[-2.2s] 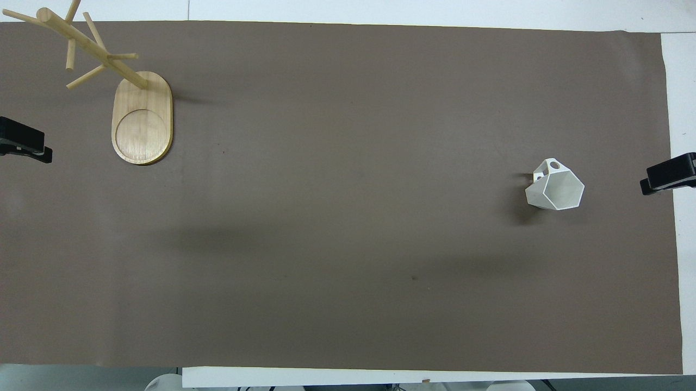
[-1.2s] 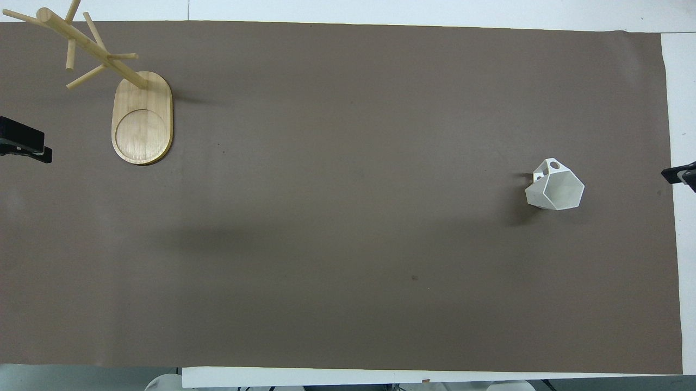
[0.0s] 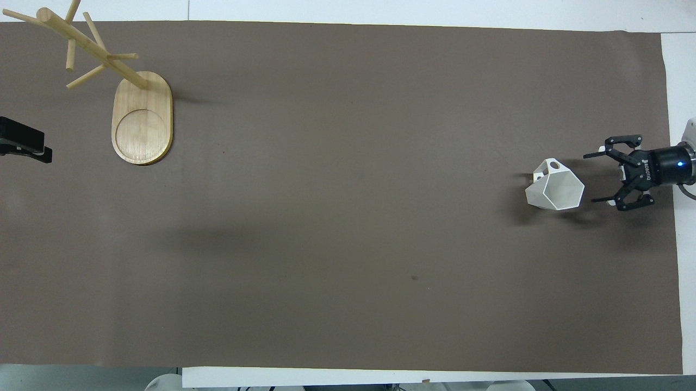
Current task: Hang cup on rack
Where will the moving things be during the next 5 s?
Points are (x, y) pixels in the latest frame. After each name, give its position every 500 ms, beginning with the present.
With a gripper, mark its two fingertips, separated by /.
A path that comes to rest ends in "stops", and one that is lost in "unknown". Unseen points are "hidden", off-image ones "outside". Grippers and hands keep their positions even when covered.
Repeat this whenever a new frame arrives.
white faceted cup: (555, 186) (555, 186) (555, 186) (555, 186) (548, 173) (539, 157) (440, 136) (334, 119) (288, 137) stops
robot's left gripper: (43, 156)/outside (43, 156)/outside (43, 156)/outside (43, 156)/outside (43, 156)/outside (43, 156)/outside (43, 156)/outside (55, 156)/outside (152, 140)/(94, 152) (235, 138)/(186, 161) (268, 130)/(225, 152)
robot's right gripper: (581, 159)/(589, 199) (567, 168)/(574, 207) (550, 172)/(559, 210) (540, 175)/(548, 213) (526, 177)/(534, 207) (515, 152)/(523, 184) (417, 117)/(421, 150) (325, 113)/(323, 147) (283, 130)/(281, 165) stops

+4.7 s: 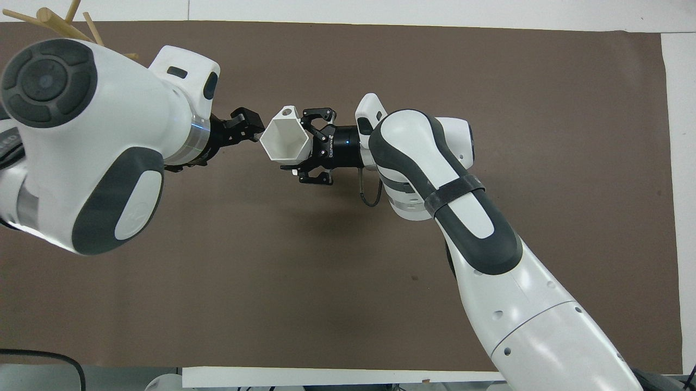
white faceted cup: (286, 137) (287, 137) (288, 136) (288, 136) (288, 133) (271, 110) (232, 91) (202, 104) (177, 81) (162, 66) (160, 68)
robot's left gripper: (248, 135)/(202, 158) (274, 133)/(231, 154) (280, 140)/(250, 157) (269, 151)/(268, 151) (270, 145)/(268, 146) (250, 126)/(248, 127) (214, 110)/(213, 111) (190, 127)/(190, 128) (162, 101)/(161, 102) (154, 83)/(154, 84) (156, 91)/(156, 92)
robot's right gripper: (282, 131)/(280, 165) (283, 130)/(281, 164) (284, 130)/(282, 164) (283, 130)/(281, 164) (304, 113)/(300, 157) (419, 81)/(415, 123) (498, 82)/(495, 124) (584, 92)/(567, 135) outside/(652, 172) outside/(670, 184) outside/(671, 197)

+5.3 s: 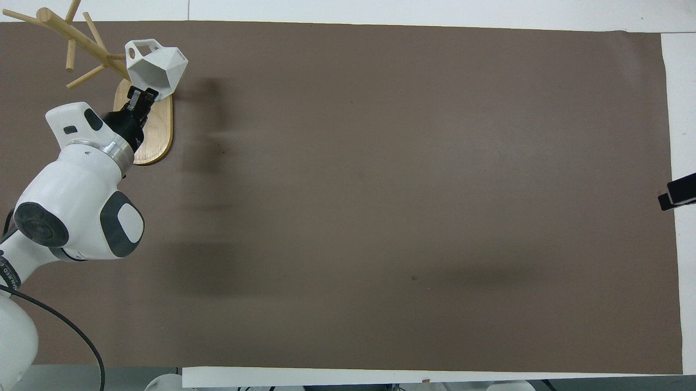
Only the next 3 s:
white faceted cup: (157, 68) (142, 74) stops
robot's left gripper: (150, 91)/(150, 92) (136, 96)/(136, 97) (130, 95)/(129, 102) (130, 100)/(121, 134) (78, 142)/(37, 176) (17, 173)/outside (20, 167)/outside

